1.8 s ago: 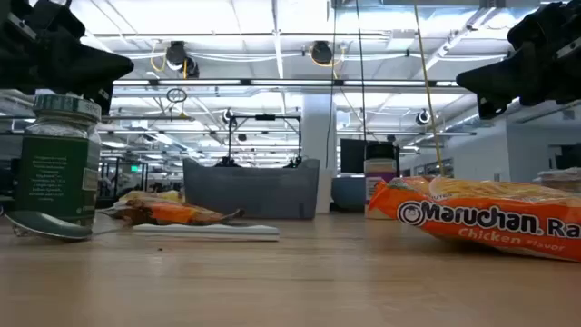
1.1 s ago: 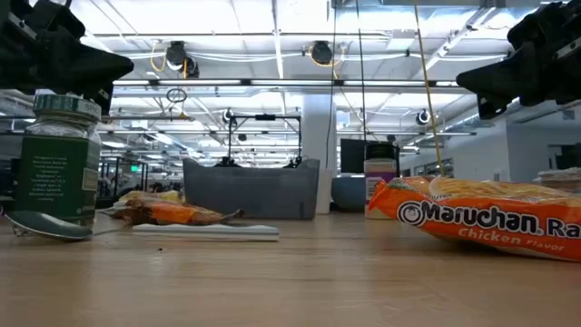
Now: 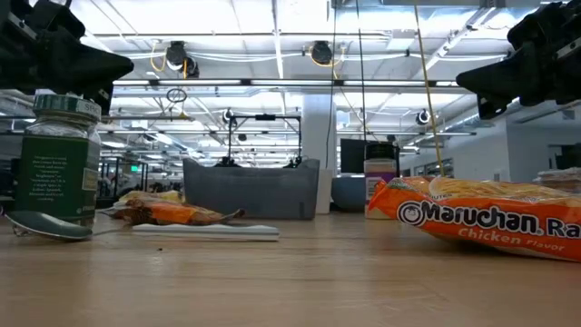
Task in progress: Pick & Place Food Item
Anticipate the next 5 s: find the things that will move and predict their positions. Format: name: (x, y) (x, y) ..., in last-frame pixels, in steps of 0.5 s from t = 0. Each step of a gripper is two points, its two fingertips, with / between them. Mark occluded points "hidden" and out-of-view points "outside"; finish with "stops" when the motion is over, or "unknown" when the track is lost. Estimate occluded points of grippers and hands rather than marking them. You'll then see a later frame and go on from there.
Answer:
robot's left gripper: (132, 65)/(129, 62) (132, 65)/(129, 62) (132, 65)/(129, 62) (132, 62)/(129, 59) outside outside outside outside outside (206, 11)/outside (201, 36)/(207, 11)
robot's right gripper: (459, 115)/(459, 115) (457, 98)/(457, 98) (445, 46)/(445, 46) outside outside outside outside outside outside outside outside/(305, 4)

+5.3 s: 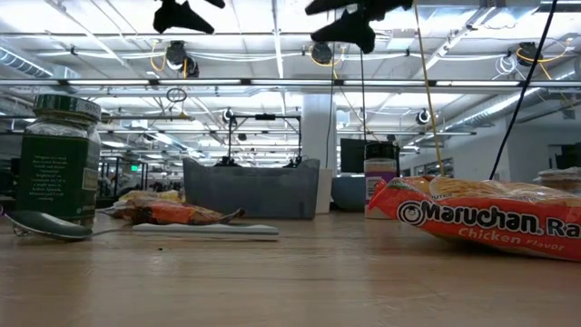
robot's left gripper: (214, 32)/(225, 7) (231, 52)/(246, 22) (133, 86)/(164, 70) (105, 143)/(145, 132) (97, 195)/(139, 181) (105, 217)/(145, 208) (105, 220)/(146, 212) (95, 221)/(137, 215) (103, 220)/(126, 217) (106, 220)/(122, 218) (110, 219)/(115, 219)
robot's right gripper: (308, 14)/(314, 38) (316, 3)/(319, 22) (320, 9)/(324, 28) (321, 12)/(325, 30) (321, 12)/(325, 30) (322, 22)/(328, 39) (323, 23)/(328, 40) (324, 27)/(329, 44) (325, 30)/(330, 46) stops

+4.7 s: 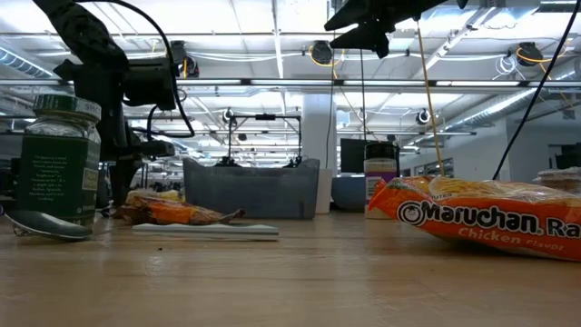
orange-handled spoon: (98, 213) (96, 213) (108, 201) (127, 170) (167, 73) (199, 34) (222, 39) (236, 48) (247, 50) (259, 53) (263, 42)
robot's left gripper: (108, 220)/(120, 218) (111, 219)/(113, 219) (119, 214)/(122, 213) (145, 165)/(147, 163) (179, 58)/(180, 57) (222, 16)/(223, 15) (242, 27)/(242, 26) (259, 47)/(259, 46) (264, 41)/(265, 40) (267, 37)/(267, 36) (270, 30)/(270, 29)
robot's right gripper: (325, 30)/(330, 46) (326, 32)/(331, 49) (326, 33)/(332, 49) (327, 32)/(332, 49) (325, 24)/(329, 44) outside/(302, 26) (275, 9)/(280, 35) (275, 11)/(281, 36) (275, 15)/(281, 40) (276, 21)/(278, 28) (273, 14)/(275, 23)

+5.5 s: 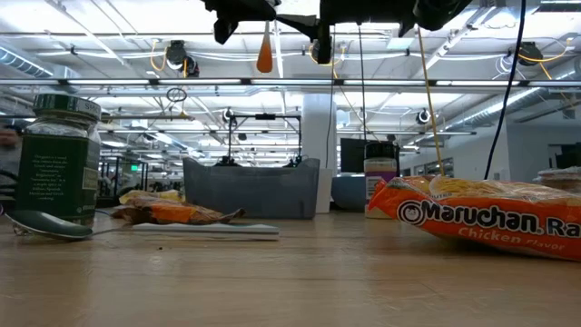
orange-handled spoon: (267, 31) (267, 32) (269, 35) (274, 38) (284, 34) (291, 44) (291, 45) (289, 40) (289, 38) stops
robot's left gripper: (275, 16)/(275, 15) (275, 14)/(275, 14) (274, 15)/(275, 13) (272, 20)/outside (249, 4)/outside (254, 6)/outside outside outside outside outside outside
robot's right gripper: outside/(274, 17) outside/(273, 4) outside outside outside outside outside outside outside outside outside

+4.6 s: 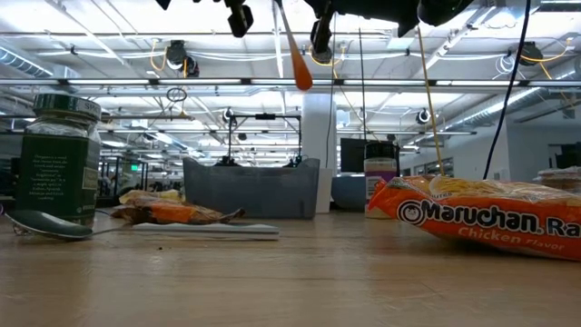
orange-handled spoon: (290, 36) (290, 34) (290, 34) (290, 36) (290, 42) (280, 47) (253, 60) (230, 98) (220, 99) (218, 78) (264, 46)
robot's left gripper: outside outside outside outside outside outside (247, 10)/(247, 9) (237, 51)/(237, 50) (229, 58)/(229, 57) (244, 32)/(244, 31) outside
robot's right gripper: outside outside outside outside outside outside/(279, 4) outside/(283, 17) (279, 9)/(280, 37) (280, 27)/(285, 52) (285, 40)/(289, 63) (282, 47)/(288, 64)

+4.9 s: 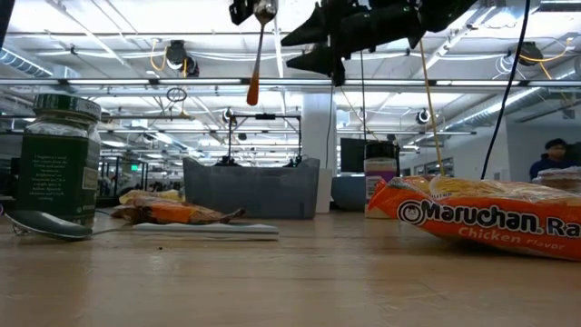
orange-handled spoon: (260, 50) (282, 28) (283, 23) (283, 18) (284, 17) (289, 12) (278, 20) (259, 48) (250, 94) (249, 130) (253, 157)
robot's left gripper: outside outside outside outside outside outside outside outside outside outside (192, 1)/outside
robot's right gripper: (282, 46)/(287, 65) (278, 29)/(283, 47) (278, 27)/(280, 39) (279, 35)/(279, 36) (279, 36)/(279, 36) (286, 23)/(286, 23) (282, 19)/(282, 19) (264, 58)/(264, 58) (259, 109)/(259, 109) (270, 148)/(270, 148) (276, 165)/(276, 165)

